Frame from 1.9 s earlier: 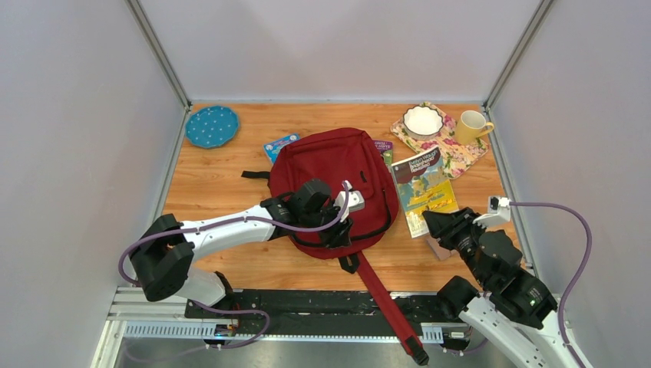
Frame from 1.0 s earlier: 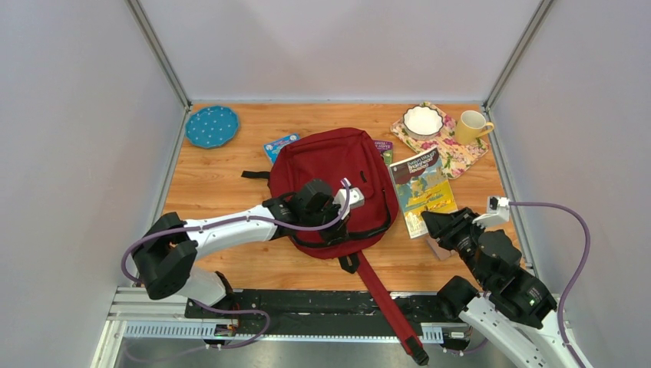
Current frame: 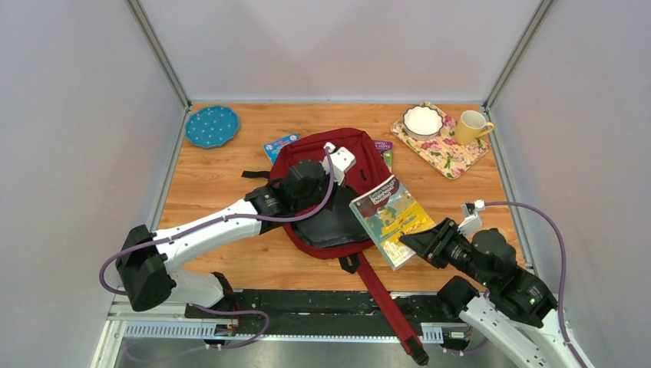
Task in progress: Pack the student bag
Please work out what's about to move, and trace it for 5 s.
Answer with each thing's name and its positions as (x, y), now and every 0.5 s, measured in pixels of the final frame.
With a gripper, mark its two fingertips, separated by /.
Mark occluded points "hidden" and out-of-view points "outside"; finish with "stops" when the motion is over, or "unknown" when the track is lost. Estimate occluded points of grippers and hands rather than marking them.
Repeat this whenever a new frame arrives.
yellow illustrated book: (394, 222) (380, 238) (355, 221) (345, 197) hidden hidden hidden hidden hidden hidden hidden
robot's left gripper: (345, 187)/(345, 187) (344, 168)/(344, 168) (350, 176)/(350, 176) (353, 180)/(353, 180) (352, 184)/(352, 184) (351, 186)/(351, 186) (344, 182)/(352, 190) (289, 154)/(310, 161) (256, 155)/(273, 151) (262, 145)/(276, 139) (262, 148)/(276, 143)
robot's right gripper: (402, 239)/(405, 242) (392, 254)/(394, 257) (362, 233)/(364, 237) (347, 207)/(349, 211) (333, 188)/(336, 197) (338, 192)/(346, 208) (365, 209)/(377, 221) (392, 199)/(411, 208) (358, 197)/(381, 200) (355, 198)/(378, 200) (352, 200)/(374, 201)

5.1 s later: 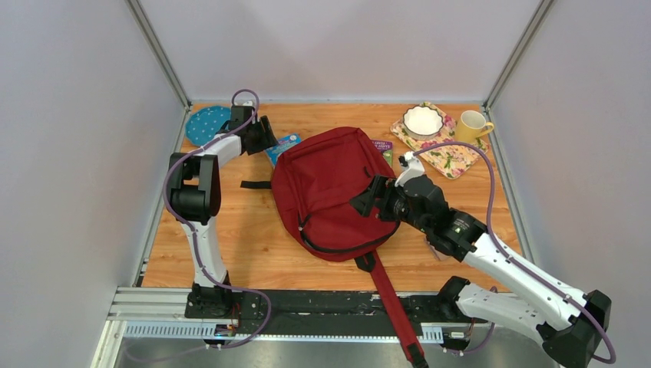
red backpack: (339, 193) (339, 193) (339, 193) (339, 193) (338, 198) (336, 203) (334, 210) stops
blue book: (292, 164) (295, 163) (295, 163) (295, 163) (291, 167) (286, 173) (279, 179) (277, 181) (275, 182) (274, 182) (271, 179)
robot's left gripper: (263, 148)/(276, 143) (271, 147)/(271, 147) (269, 153)/(269, 153) (255, 164)/(269, 159) (252, 167)/(265, 159) (255, 162)/(268, 154) (253, 169)/(266, 159) (239, 193)/(253, 182) (246, 195)/(257, 183) (251, 185)/(255, 179) (245, 169)/(245, 169)
robot's right gripper: (351, 201)/(374, 203) (352, 204)/(374, 206) (353, 204)/(375, 206) (332, 177)/(358, 178) (289, 121)/(313, 119) (294, 146)/(315, 142) (270, 166)/(288, 161) (265, 171)/(283, 167) (266, 175)/(282, 171) (274, 172)/(285, 171) (271, 159)/(289, 158)

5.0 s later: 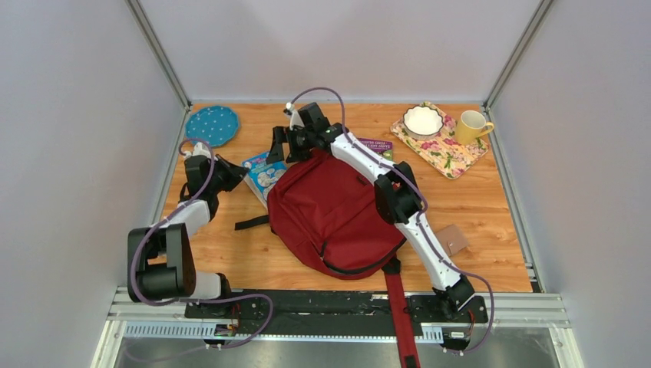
red backpack: (338, 212) (339, 211) (335, 209) (308, 199) stops
blue book: (271, 179) (251, 170) (248, 175) (253, 169) (266, 184) (279, 199) (288, 207) (288, 206) (289, 196) (294, 189) (293, 203)
robot's left gripper: (246, 170)/(246, 170) (233, 159)/(233, 159) (232, 164)/(232, 164) (228, 151)/(228, 151) (238, 153)/(238, 153) (267, 185)/(267, 185) (262, 206)/(272, 201) (266, 220)/(275, 216) (262, 211)/(275, 207) (270, 180)/(275, 178) (285, 182)/(281, 180)
robot's right gripper: (271, 160)/(289, 159) (296, 123)/(316, 121) (337, 216)/(360, 216) (280, 209)/(303, 214) (308, 199)/(327, 202) (301, 206)/(319, 206) (292, 217)/(311, 223) (289, 219)/(300, 224) (290, 212)/(294, 213) (301, 210)/(303, 209) (303, 223)/(304, 221)

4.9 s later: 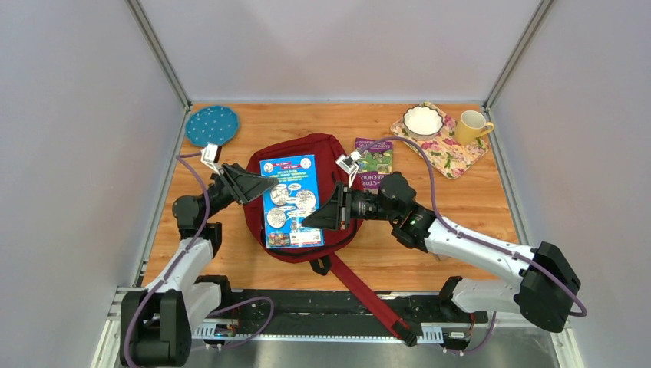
blue book: (292, 201) (297, 206) (296, 204) (285, 194) (278, 186) (277, 185) (281, 186) (308, 192) (394, 192) (404, 201) (404, 205)
robot's left gripper: (280, 178)/(277, 179) (288, 187)/(287, 187) (288, 189)/(287, 189) (269, 182)/(270, 183) (258, 175)/(257, 175) (257, 176)/(256, 176) (263, 176)/(260, 175) (278, 183)/(276, 180) (311, 221)/(323, 234) (319, 240)/(325, 253) (320, 243)/(325, 252)
robot's right gripper: (302, 222)/(303, 220) (310, 225)/(311, 223) (323, 213)/(334, 209) (354, 222)/(366, 224) (326, 226)/(335, 228) (308, 213)/(315, 213) (296, 203)/(300, 203) (318, 209)/(321, 209) (395, 211)/(399, 213) (408, 221)/(412, 223) (403, 223)/(407, 225)

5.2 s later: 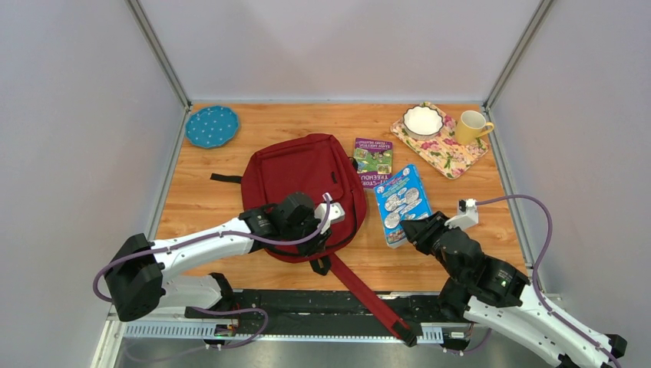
blue book: (403, 205) (402, 206) (391, 218) (377, 232) (336, 236) (313, 216) (303, 205) (303, 205) hidden (300, 191) (300, 189)
robot's left gripper: (321, 244)/(324, 250) (321, 241)/(321, 241) (320, 205)/(320, 205) (317, 184)/(317, 184) (320, 187)/(320, 187) (320, 187)/(320, 187) (318, 188)/(318, 188) (318, 191)/(318, 191) (317, 193)/(317, 193) (308, 195)/(308, 195) (292, 196)/(292, 196)
robot's right gripper: (403, 223)/(407, 225) (402, 223)/(406, 226) (403, 235)/(407, 237) (387, 249)/(389, 251) (346, 247)/(348, 250) (315, 219)/(316, 222) (301, 203)/(304, 208) (308, 213)/(314, 223) (300, 205)/(302, 208) (316, 210)/(327, 218) (373, 211)/(387, 219)

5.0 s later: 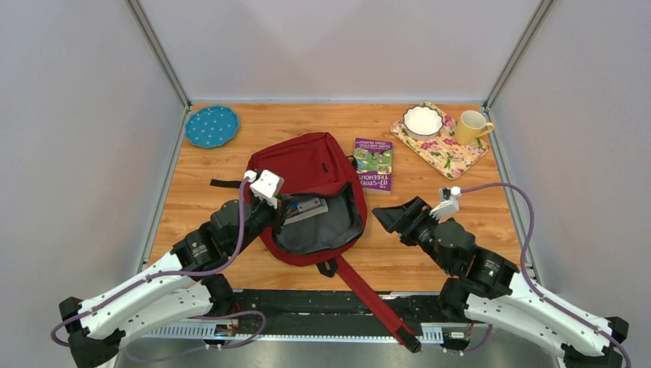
red backpack: (305, 199) (305, 199) (284, 198) (278, 197) stops
yellow illustrated book: (300, 189) (300, 189) (286, 187) hidden hidden hidden hidden hidden hidden hidden hidden
robot's left gripper: (292, 196)/(292, 196) (299, 209)/(299, 209) (282, 206)/(282, 206) (270, 207)/(281, 213) (273, 197)/(292, 208) (333, 164)/(349, 173) (356, 169)/(366, 171) (347, 174)/(362, 176) (354, 176)/(363, 176) (357, 173)/(362, 173) (364, 168)/(370, 167)
robot's right gripper: (373, 211)/(388, 219) (361, 209)/(381, 221) (311, 216)/(326, 222) (320, 208)/(341, 213) (362, 198)/(389, 203) (399, 181)/(425, 192) (384, 169)/(403, 180) (379, 171)/(397, 183) (380, 172)/(390, 180) stops

